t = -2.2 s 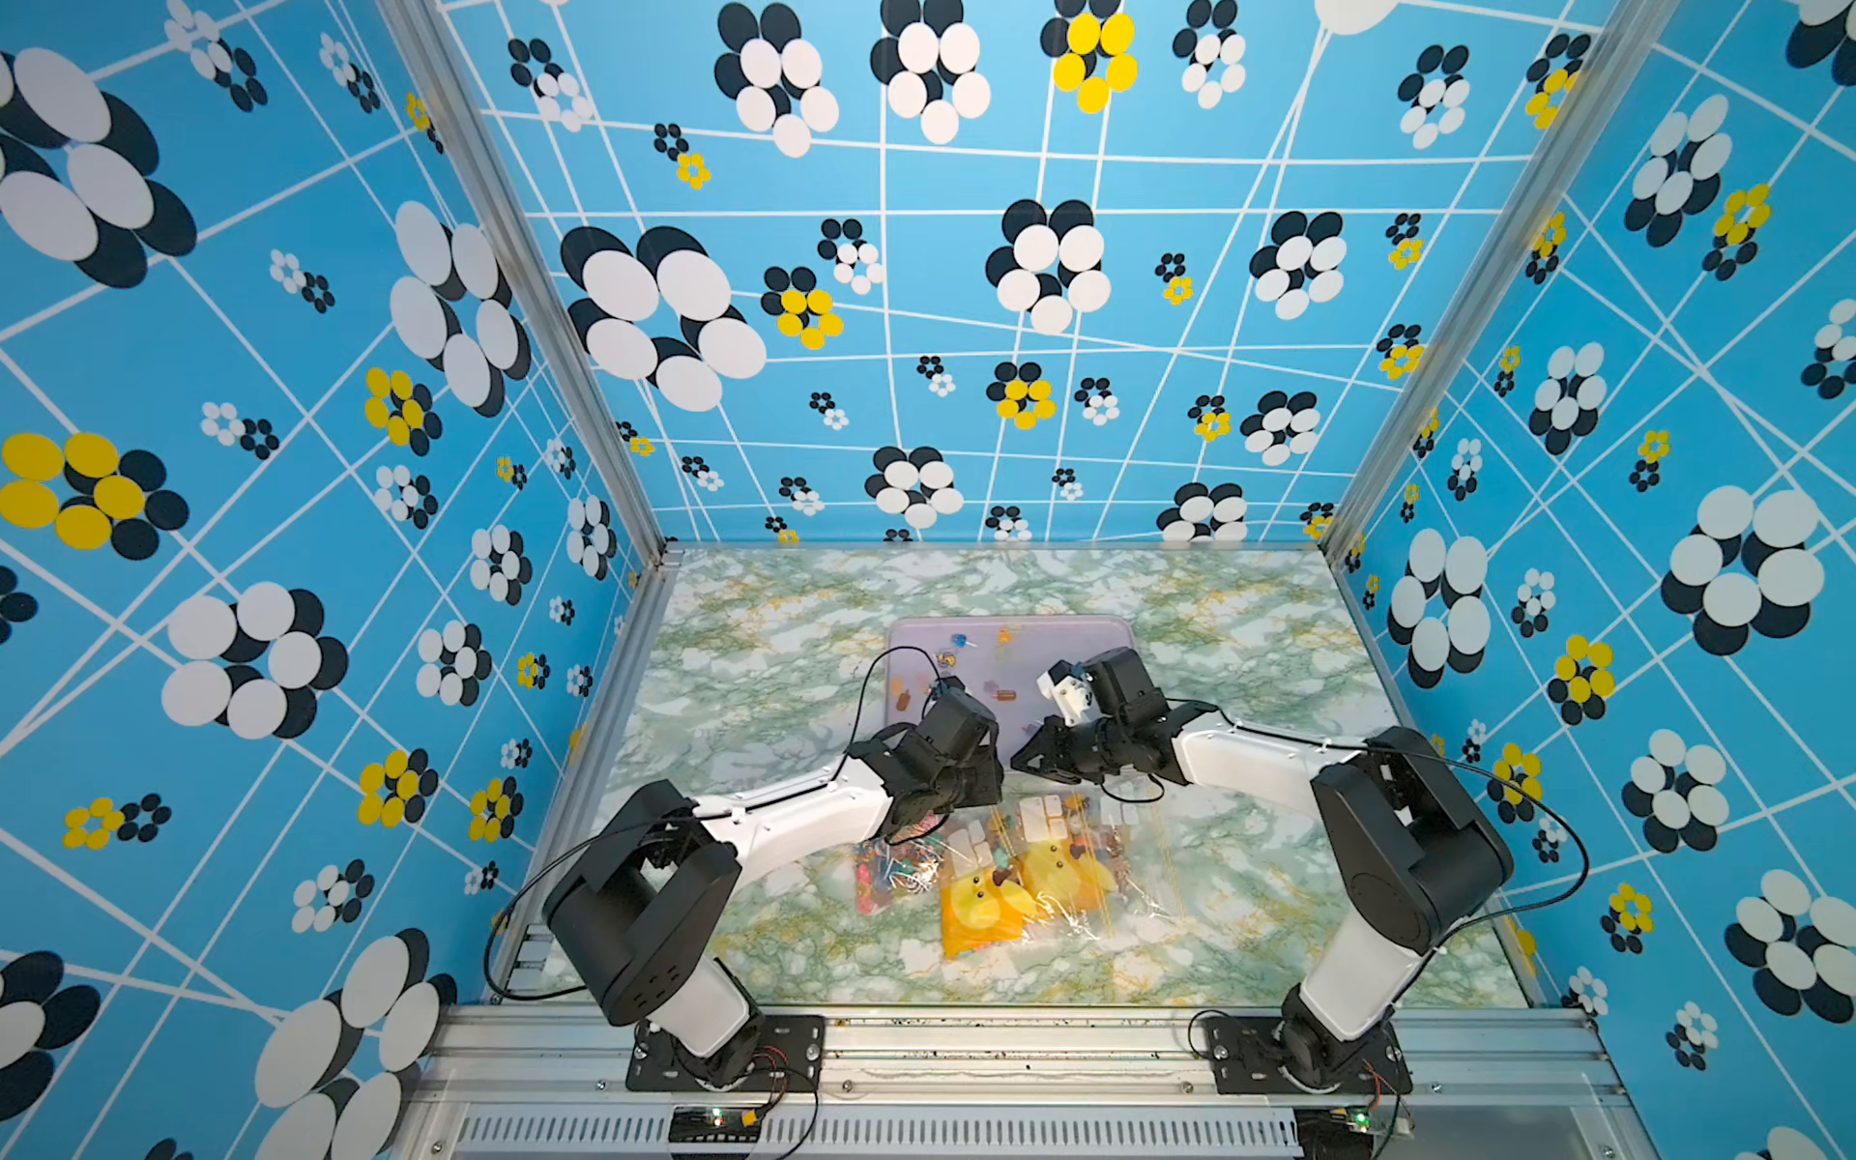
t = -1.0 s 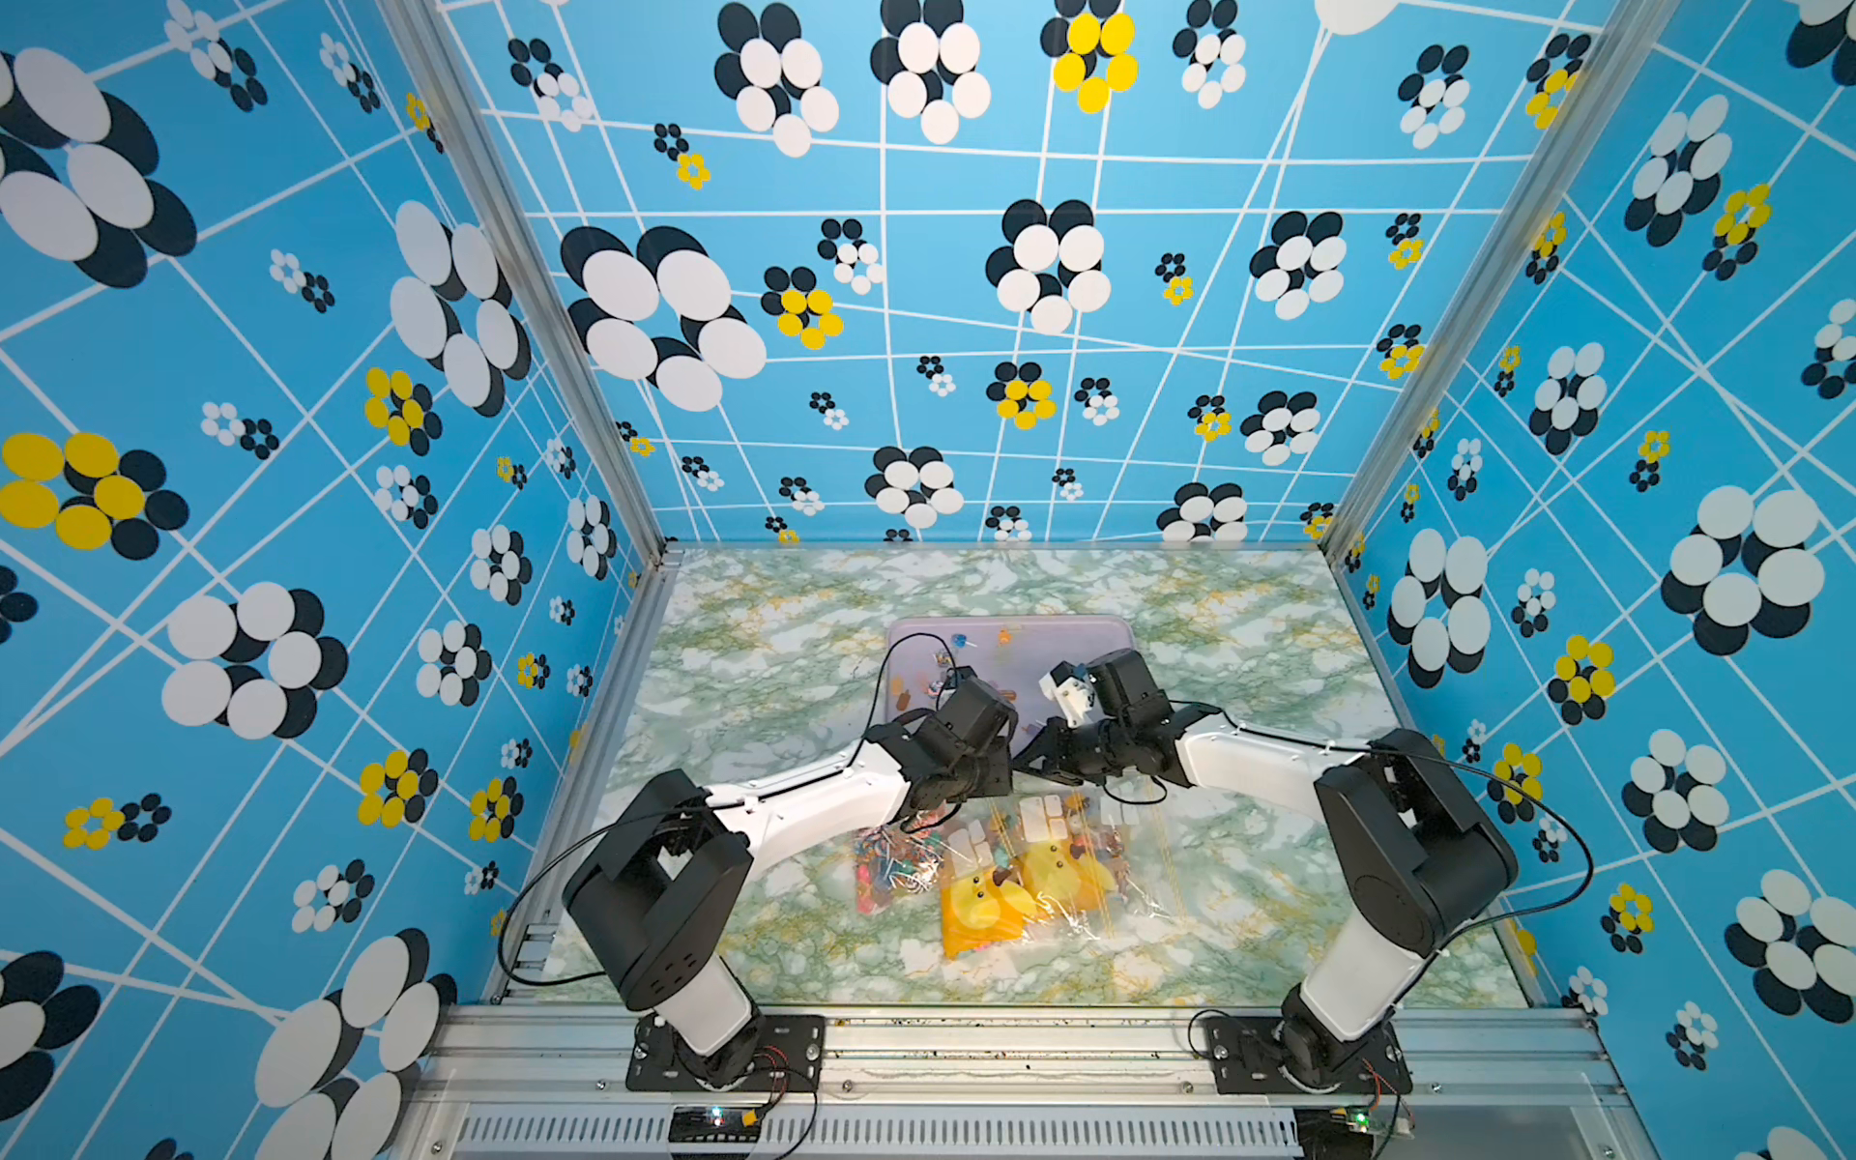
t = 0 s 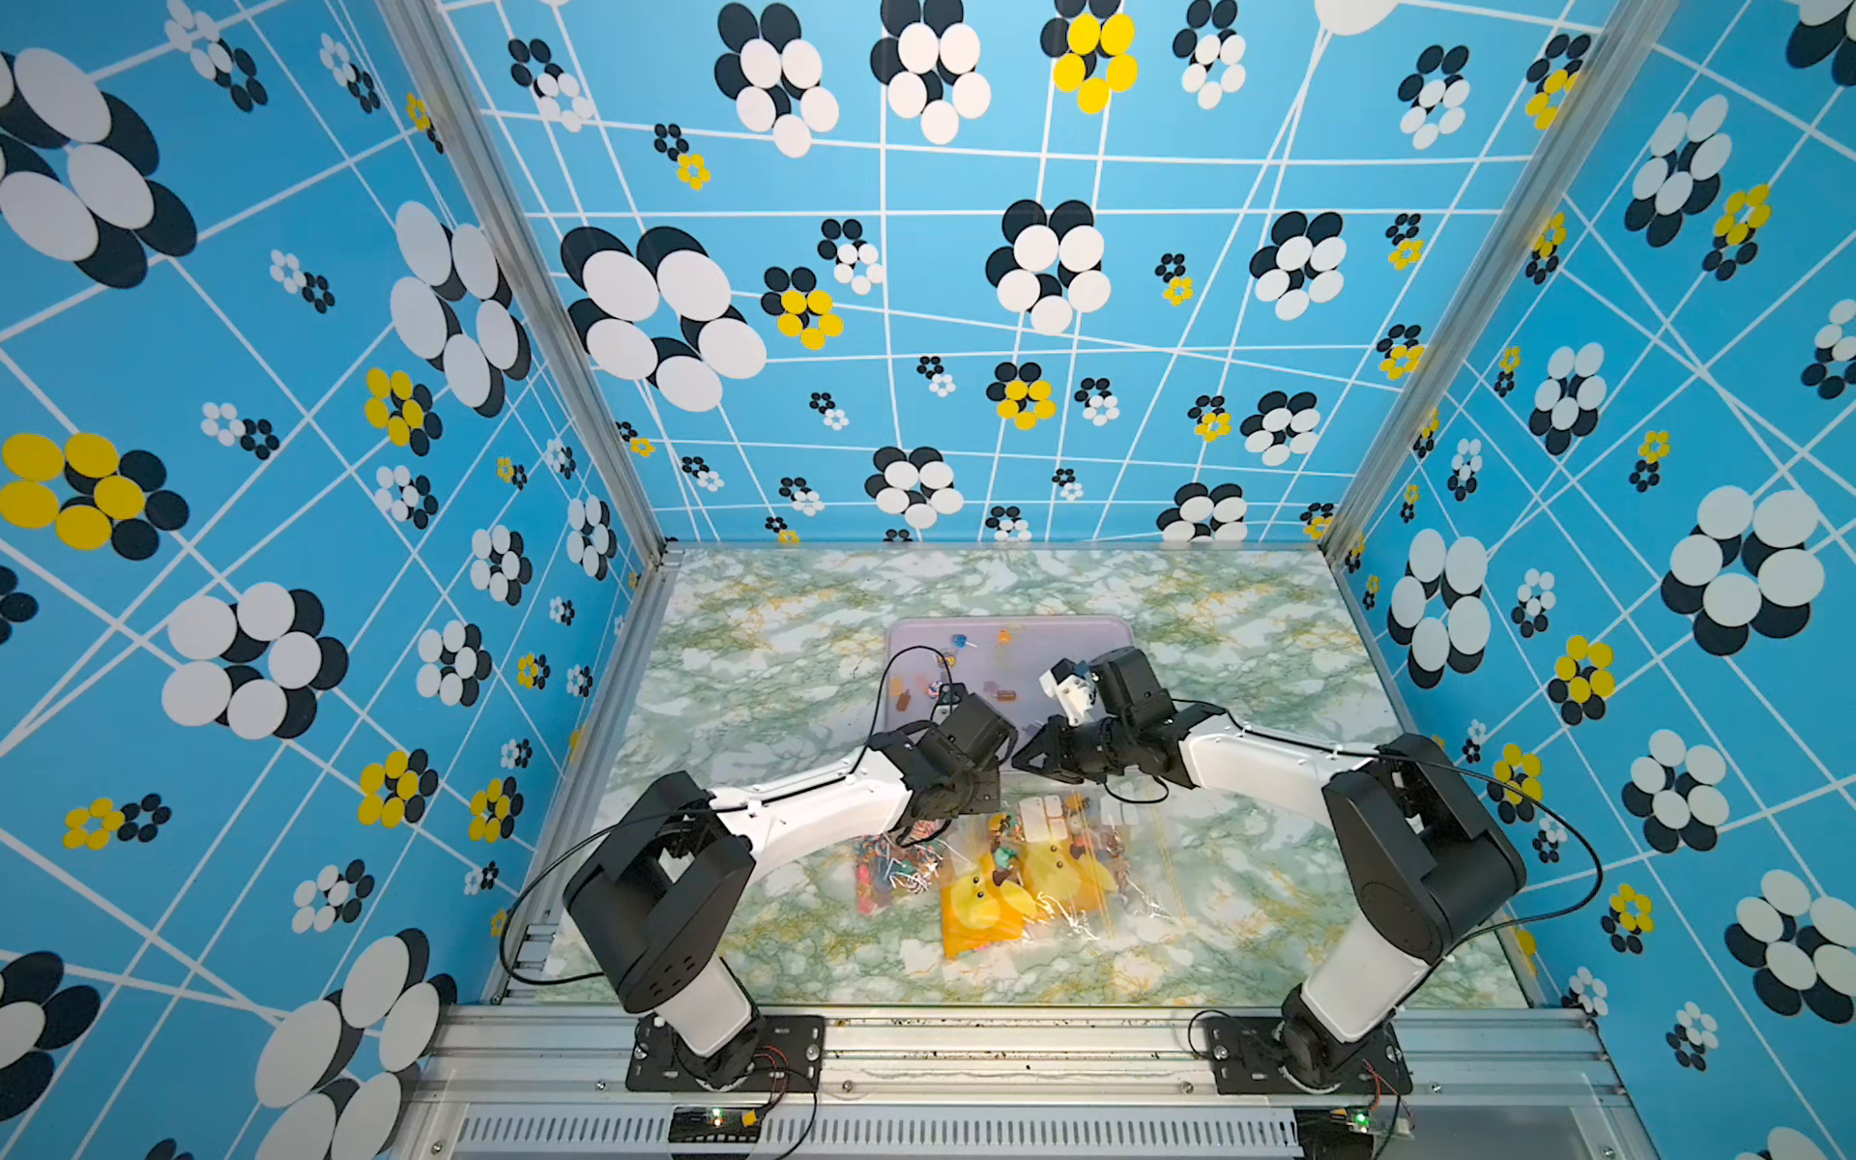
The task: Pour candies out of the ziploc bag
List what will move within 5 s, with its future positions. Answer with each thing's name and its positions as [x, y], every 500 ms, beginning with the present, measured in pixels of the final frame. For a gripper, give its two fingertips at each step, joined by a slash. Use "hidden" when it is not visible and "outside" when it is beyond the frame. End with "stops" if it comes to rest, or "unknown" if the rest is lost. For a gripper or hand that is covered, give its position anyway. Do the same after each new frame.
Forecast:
robot's right gripper: [1013, 762]/[1018, 764] [994, 775]/[1001, 777] [977, 774]/[985, 776] stops

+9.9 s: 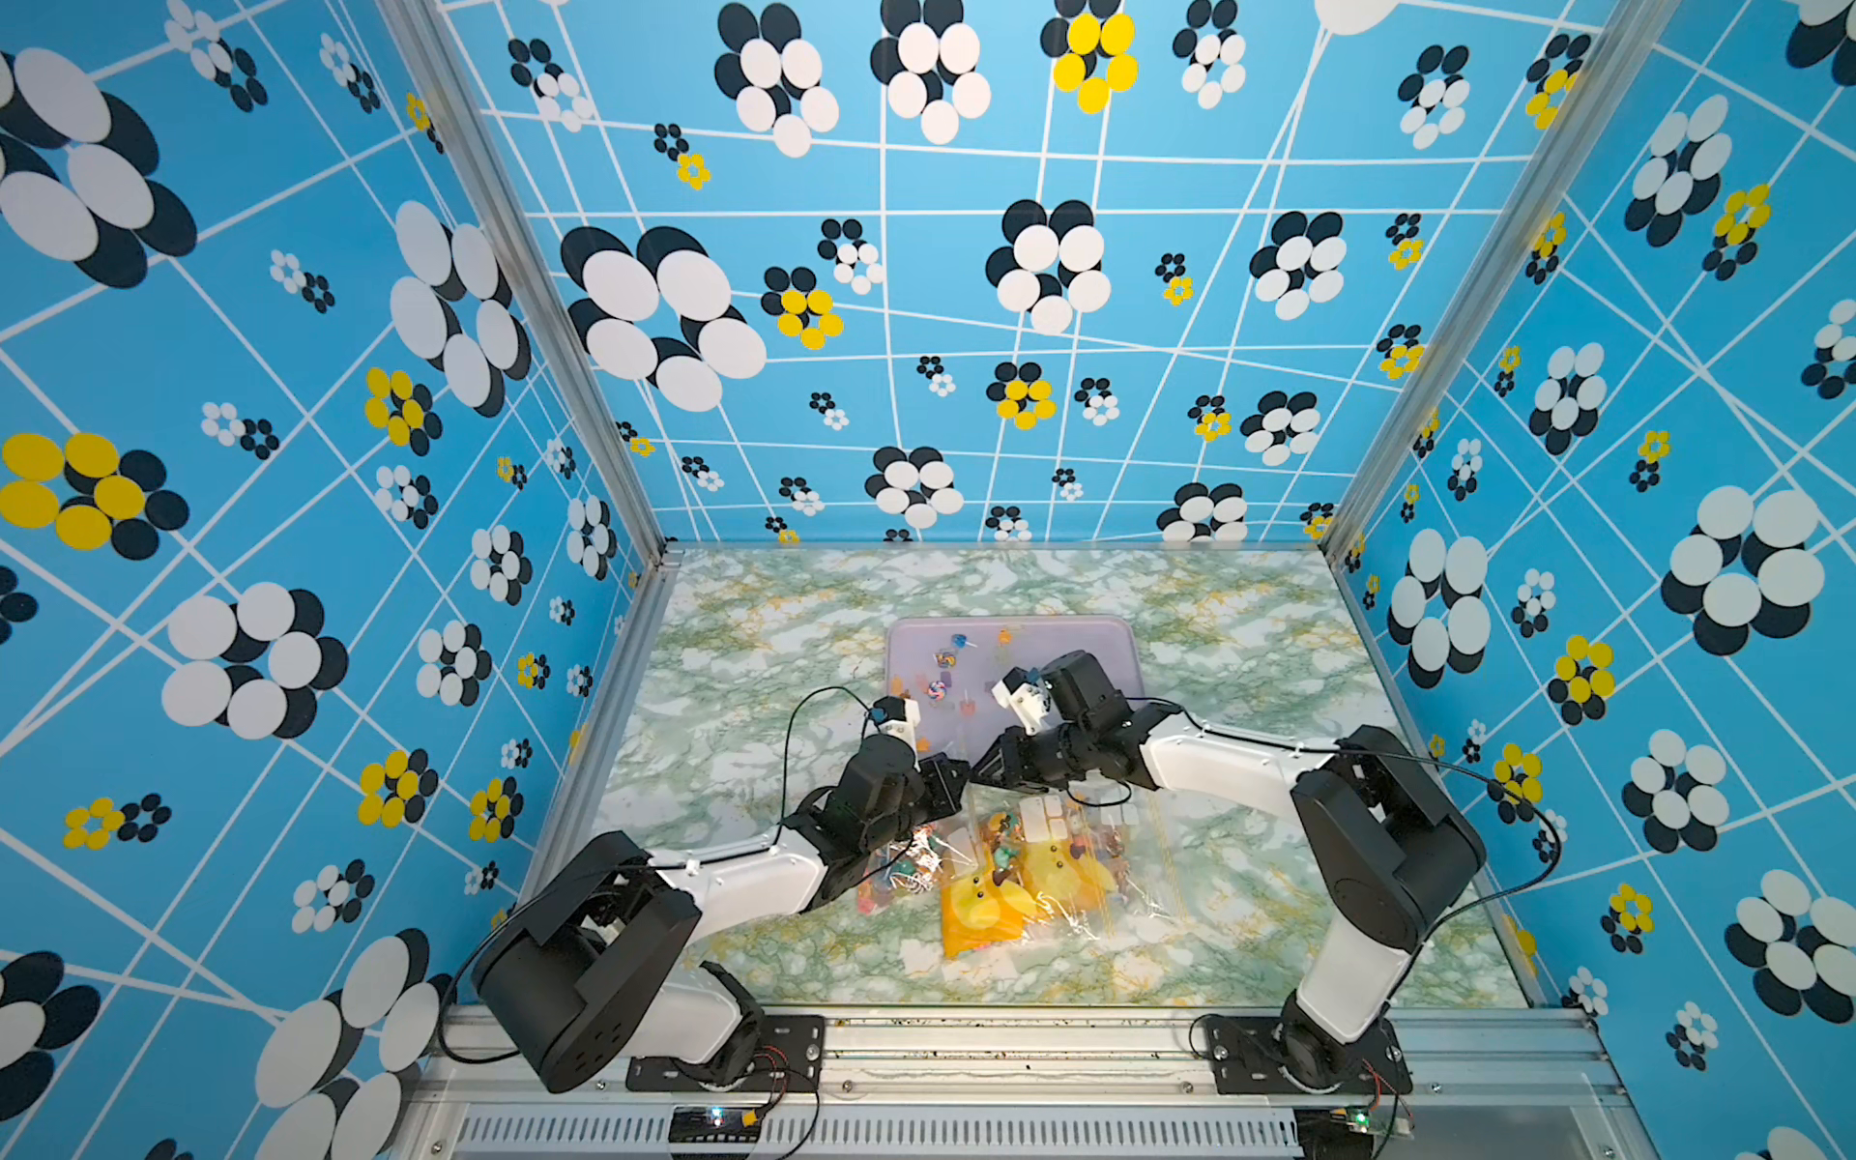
robot's left gripper: [967, 765]/[970, 764] [970, 763]/[970, 763] [970, 765]/[971, 765] [973, 765]/[973, 765] [973, 765]/[974, 765] [957, 760]/[983, 752] [906, 793]/[967, 780] [903, 811]/[945, 805] [912, 816]/[916, 815] stops

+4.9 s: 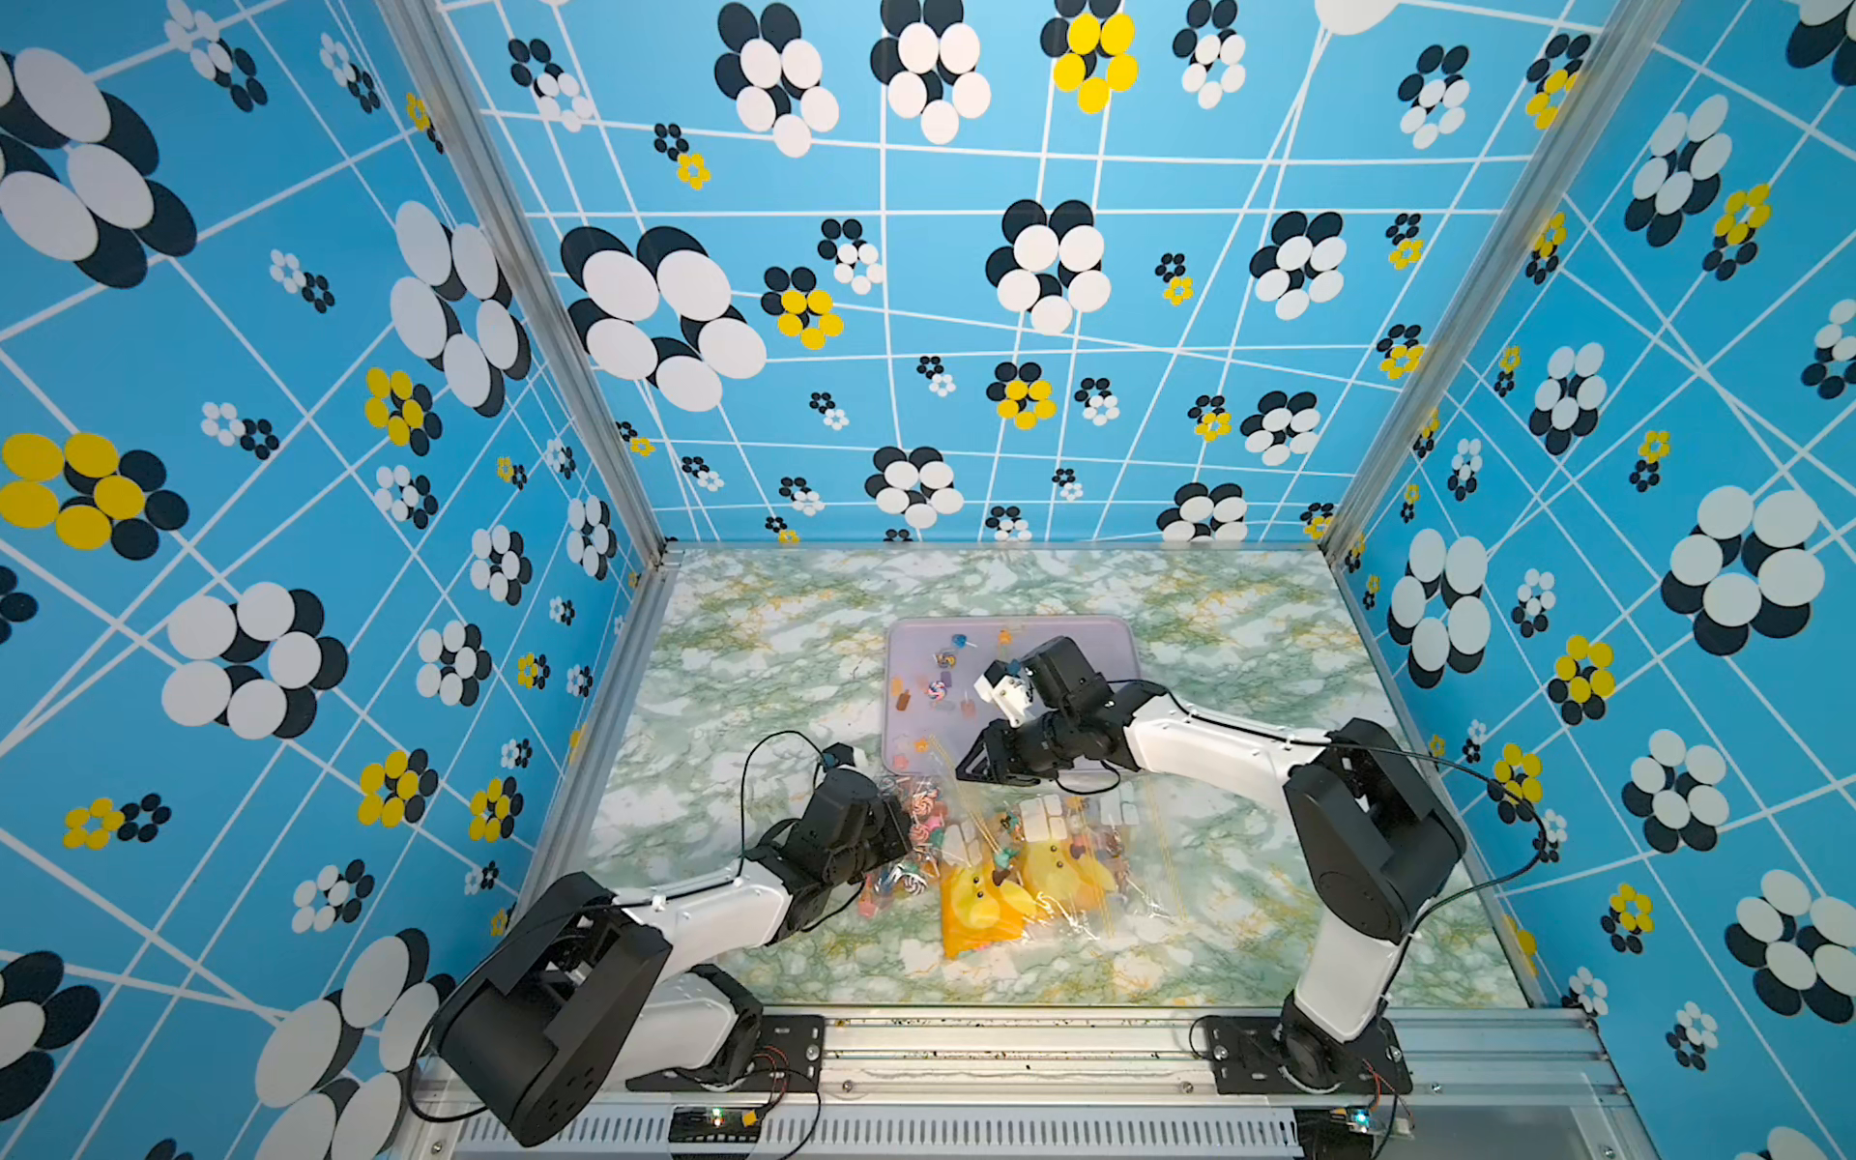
robot's left gripper: [908, 815]/[908, 815] [908, 814]/[908, 813] [908, 813]/[908, 813] [907, 813]/[908, 813] [907, 813]/[908, 813] [906, 813]/[906, 813] [905, 814]/[905, 813] [905, 813]/[905, 813] [905, 813]/[906, 813] [901, 810]/[912, 806] [912, 745]/[945, 737]

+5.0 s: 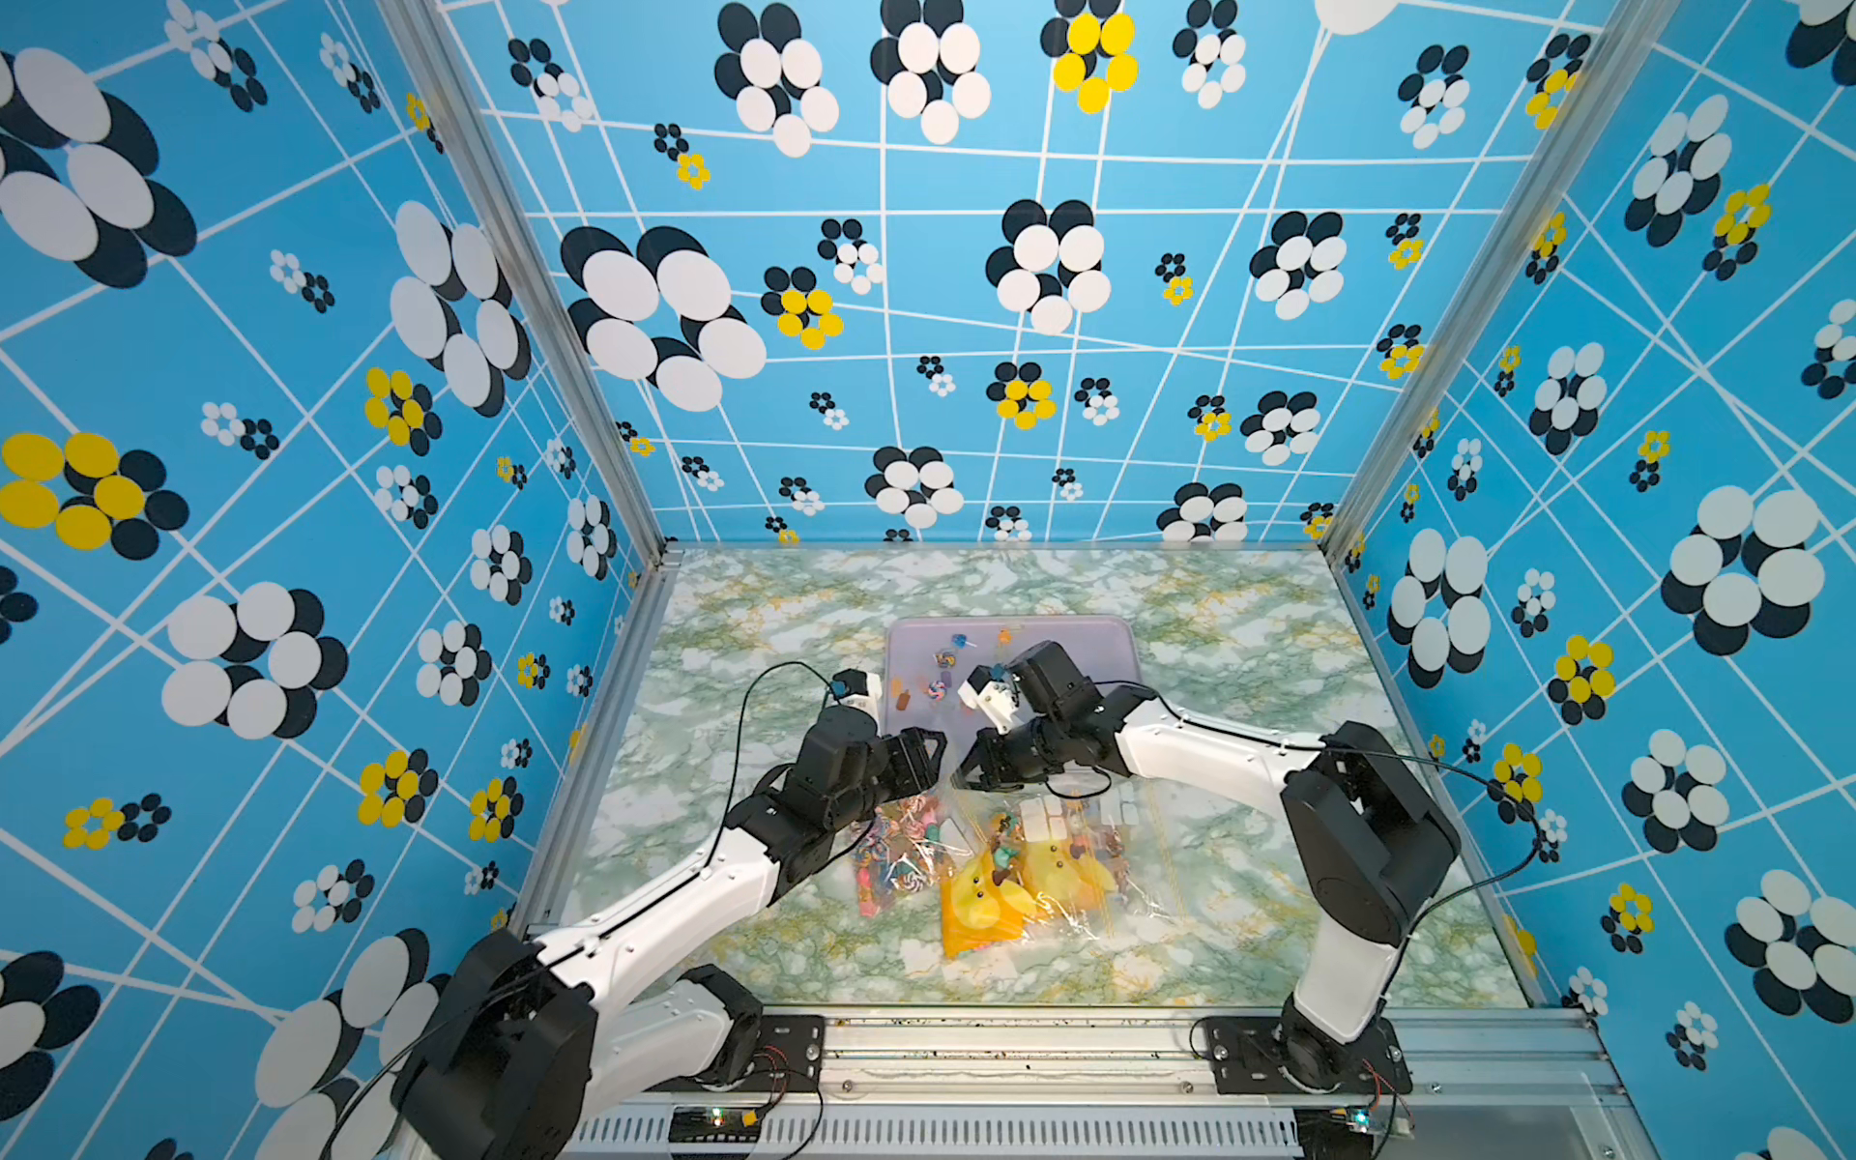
clear ziploc bag of colourful candies: [905, 844] [908, 844] [908, 844] [908, 844] [919, 833] [929, 822] stops
robot's left gripper: [912, 745]/[945, 737] [930, 757]/[959, 749] [935, 754]/[965, 746] [944, 757]/[960, 753] [941, 762]/[942, 762] [917, 757]/[917, 757] [901, 743]/[928, 739] [878, 756]/[914, 747] [872, 791]/[905, 776] [881, 829]/[918, 806] [892, 828]/[918, 810]
robot's right gripper: [953, 783]/[954, 783] [949, 779]/[949, 779] [948, 781]/[949, 781] [948, 784]/[949, 784] [953, 774]/[954, 774] [980, 762]/[981, 762] [985, 754]/[1001, 750] [989, 728]/[1019, 721] [971, 746]/[1000, 741] [957, 754]/[958, 754] [962, 751]/[963, 751]

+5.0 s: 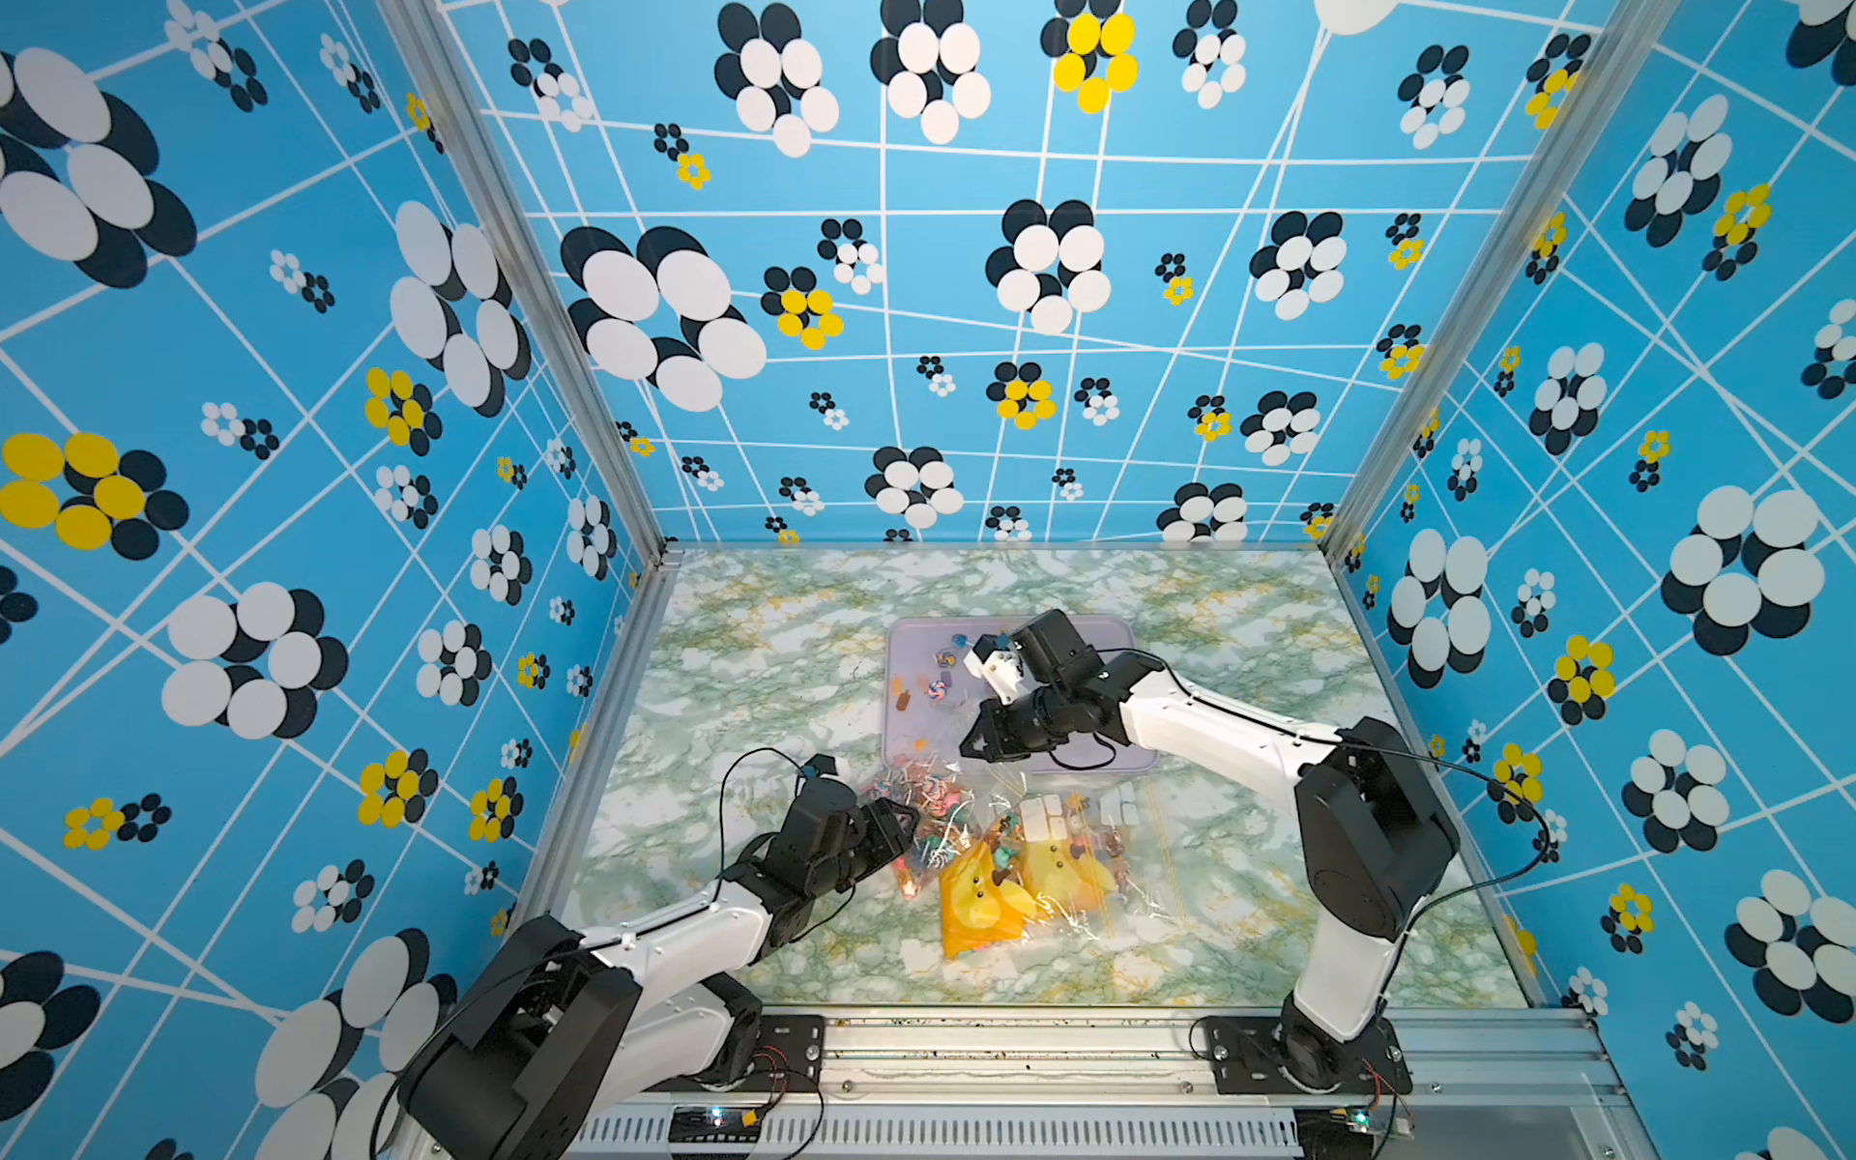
clear ziploc bag of colourful candies: [931, 812] [931, 806] [941, 768] [954, 713] [963, 679] [975, 667] [979, 665] [981, 663] [983, 659] stops
robot's left gripper: [892, 828]/[918, 810] [908, 809]/[909, 808] [914, 750]/[914, 749] [925, 699]/[926, 698] [944, 646]/[944, 646] [953, 625]/[953, 625] [956, 620]/[956, 620] [955, 622]/[956, 622] [957, 610]/[957, 610] [956, 606]/[956, 606] [958, 595]/[958, 595]
robot's right gripper: [962, 751]/[963, 751] [964, 744]/[965, 744] [973, 709]/[974, 709] [1001, 669]/[1002, 669] [1015, 668]/[1015, 668] [1022, 664]/[1022, 664] [1024, 668]/[1025, 668] [1020, 668]/[1021, 668] [1014, 661]/[1014, 661] [1010, 657]/[1010, 658] [1001, 650]/[1002, 650]

